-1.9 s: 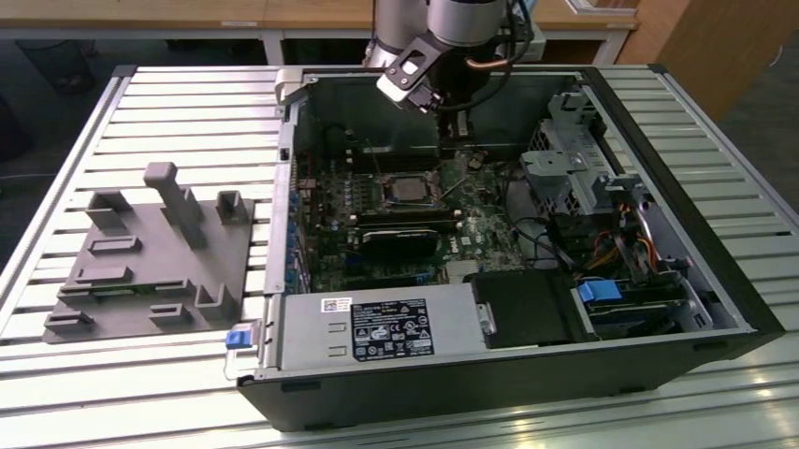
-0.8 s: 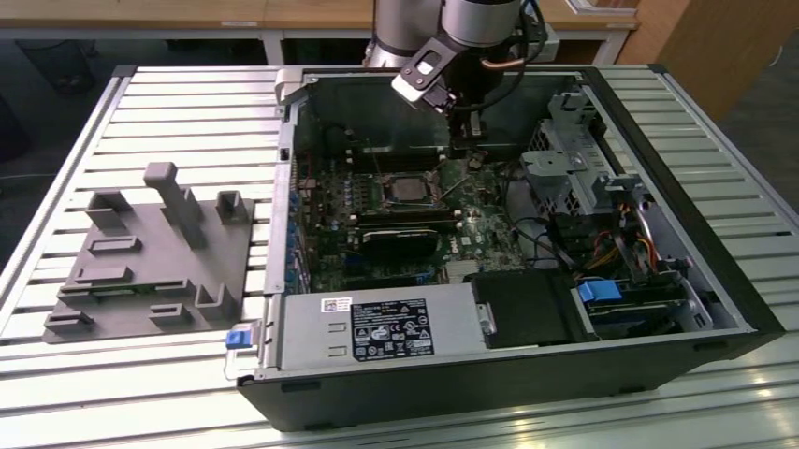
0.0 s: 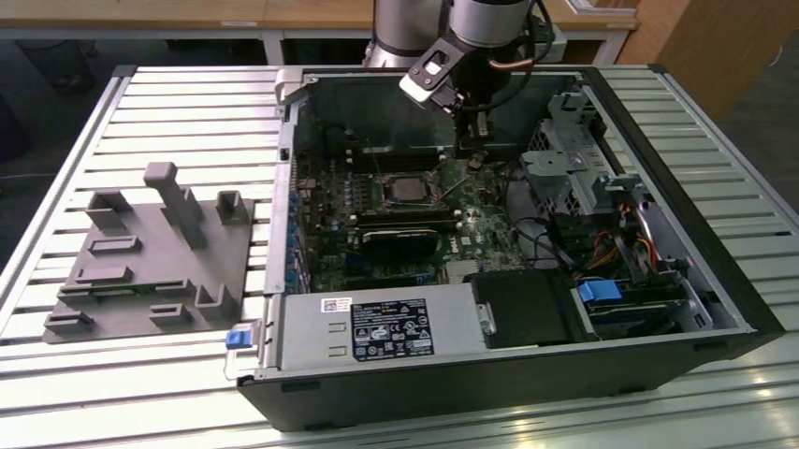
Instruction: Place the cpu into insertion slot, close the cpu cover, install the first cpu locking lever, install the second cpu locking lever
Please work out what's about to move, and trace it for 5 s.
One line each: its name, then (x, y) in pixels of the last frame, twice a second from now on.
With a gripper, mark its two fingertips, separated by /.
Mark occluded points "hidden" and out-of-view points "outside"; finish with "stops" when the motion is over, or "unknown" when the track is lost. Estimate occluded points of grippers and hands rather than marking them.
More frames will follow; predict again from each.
gripper: (461, 167)/(461, 167) (465, 168)/(465, 167) (466, 168)/(465, 168) (467, 167)/(467, 167) (470, 167)/(470, 167) (474, 167)/(474, 166) (478, 167)/(478, 167) (477, 171)/(477, 170) (476, 174)/(476, 174) stops

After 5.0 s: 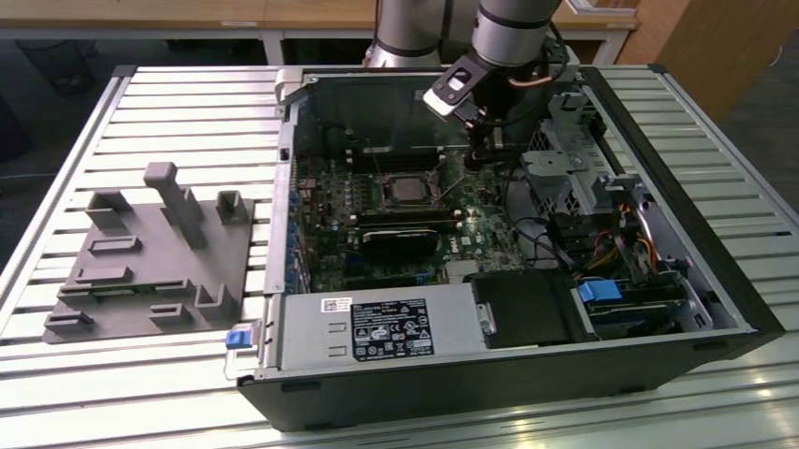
metal cpu socket cover: (448, 177) (447, 176) (446, 176) (445, 175) (443, 174) (441, 174) (439, 173) (437, 172) (432, 175) (425, 180) (419, 184)
gripper: (472, 175)/(472, 175) (471, 175)/(471, 175) (469, 175)/(468, 175) (465, 175)/(465, 175) (462, 176)/(462, 175) (458, 176)/(458, 176) (455, 176)/(455, 176) (452, 177)/(452, 176) (448, 177)/(448, 177) (443, 178)/(443, 178) (438, 179)/(438, 178)

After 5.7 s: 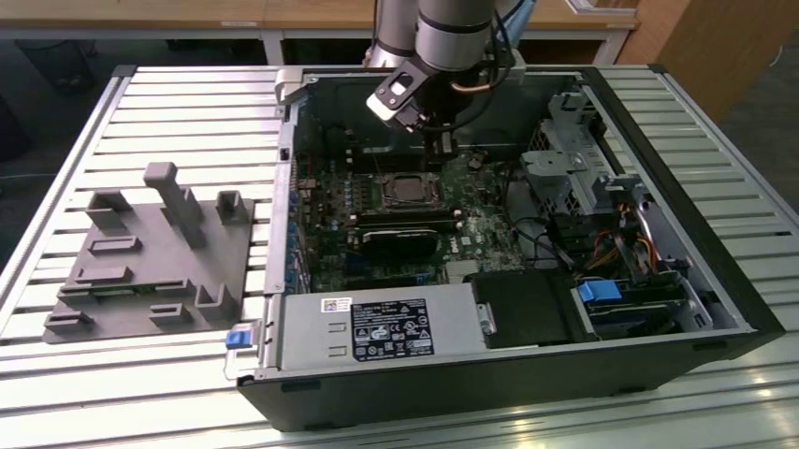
gripper: (431, 180)/(431, 180) (425, 180)/(425, 180) (420, 181)/(420, 181) (416, 181)/(416, 181) (414, 181)/(414, 181) (412, 181)/(412, 181) (411, 182)/(411, 181) (412, 180)/(412, 180) (412, 177)/(412, 177) (412, 173)/(412, 172) (413, 163)/(413, 163)

